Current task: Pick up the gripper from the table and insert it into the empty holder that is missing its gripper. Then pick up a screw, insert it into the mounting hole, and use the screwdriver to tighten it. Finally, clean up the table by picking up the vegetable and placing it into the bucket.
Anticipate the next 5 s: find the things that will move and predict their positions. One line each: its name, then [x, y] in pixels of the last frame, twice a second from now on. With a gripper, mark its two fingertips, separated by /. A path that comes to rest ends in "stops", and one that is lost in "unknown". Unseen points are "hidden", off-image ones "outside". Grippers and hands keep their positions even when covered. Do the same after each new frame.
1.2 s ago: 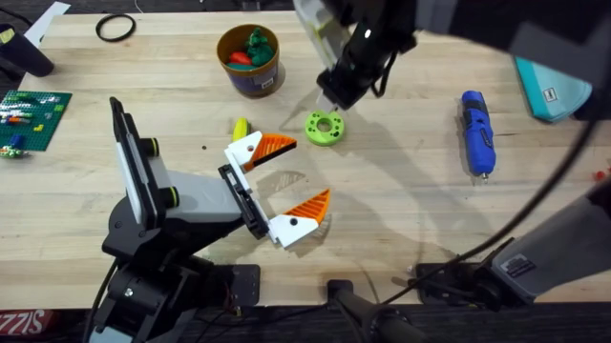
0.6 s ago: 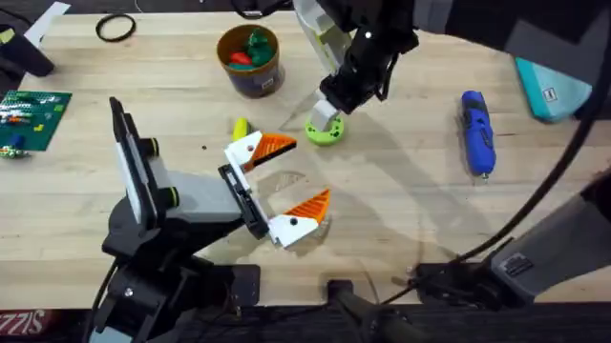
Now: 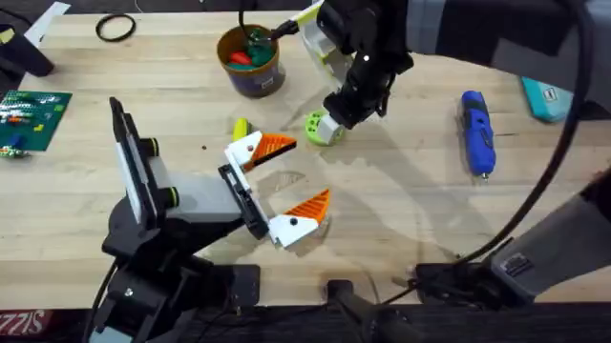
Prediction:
robot's right gripper: [332, 137]/[349, 123] [327, 138]/[344, 125] [332, 136]/[339, 130] [338, 136]/[338, 136] [340, 106]/[340, 106] [328, 76]/[328, 76] [280, 115]/[280, 115] [264, 125]/[264, 125] [251, 125]/[251, 125] [250, 142]/[250, 142] [248, 137]/[248, 137]

